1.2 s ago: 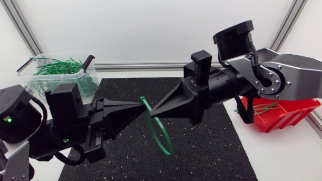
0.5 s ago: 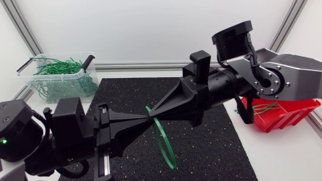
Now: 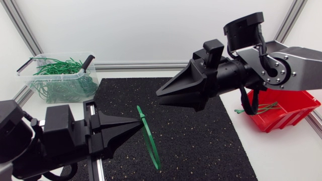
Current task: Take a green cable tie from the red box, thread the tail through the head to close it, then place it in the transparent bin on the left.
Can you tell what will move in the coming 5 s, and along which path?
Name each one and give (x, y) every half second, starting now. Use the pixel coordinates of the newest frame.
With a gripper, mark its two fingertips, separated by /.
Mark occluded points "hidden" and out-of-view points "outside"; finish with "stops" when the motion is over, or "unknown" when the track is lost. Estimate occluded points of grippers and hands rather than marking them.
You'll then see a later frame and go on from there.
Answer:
green cable tie: (149, 139) (147, 132) (148, 131) (150, 132) (153, 132) (126, 100) (55, 34) (57, 57) (58, 67) stops
robot's left gripper: (146, 123)/(146, 123) (141, 118)/(141, 118) (145, 119)/(145, 119) (147, 121)/(147, 121) (157, 134)/(157, 134) (134, 104)/(134, 104) (55, 31)/(55, 31) (58, 61)/(68, 62) (48, 68)/(70, 70) (24, 63)/(52, 62) (25, 91)/(56, 92)
robot's right gripper: (154, 95)/(156, 103) (148, 91)/(150, 100) (138, 102)/(141, 108) (138, 111)/(138, 111) (137, 101)/(137, 101) (145, 101)/(151, 104) (156, 105)/(172, 98) (164, 109)/(181, 99) (206, 95)/(225, 88) (238, 104)/(262, 96) (247, 110)/(275, 103)

